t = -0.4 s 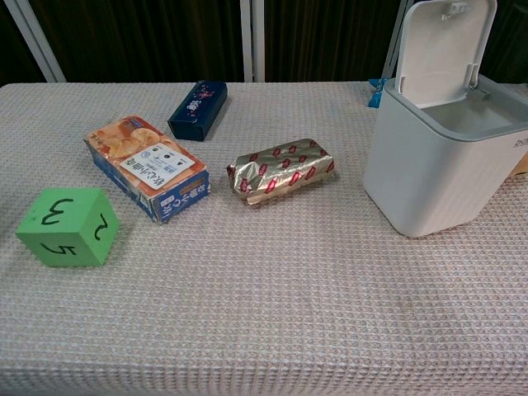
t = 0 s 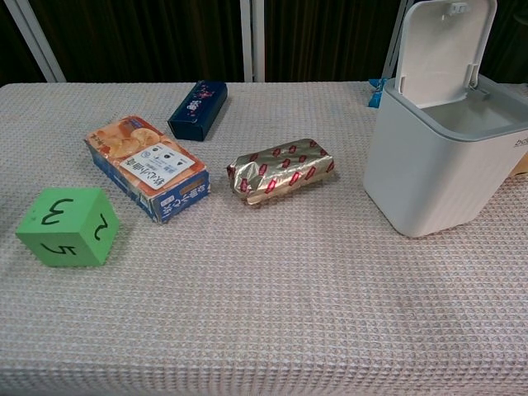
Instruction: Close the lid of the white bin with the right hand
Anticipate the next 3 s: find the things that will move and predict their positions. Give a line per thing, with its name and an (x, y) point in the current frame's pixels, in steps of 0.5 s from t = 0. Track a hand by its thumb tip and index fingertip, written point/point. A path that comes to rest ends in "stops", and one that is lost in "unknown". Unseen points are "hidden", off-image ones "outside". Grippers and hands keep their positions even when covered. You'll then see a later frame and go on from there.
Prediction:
white bin lid: (444, 51) (444, 51) (451, 52) (464, 78) (464, 99) (462, 103) (462, 103)
black robot hand: outside outside outside (481, 82)/(474, 41) (480, 94)/(472, 57) outside outside

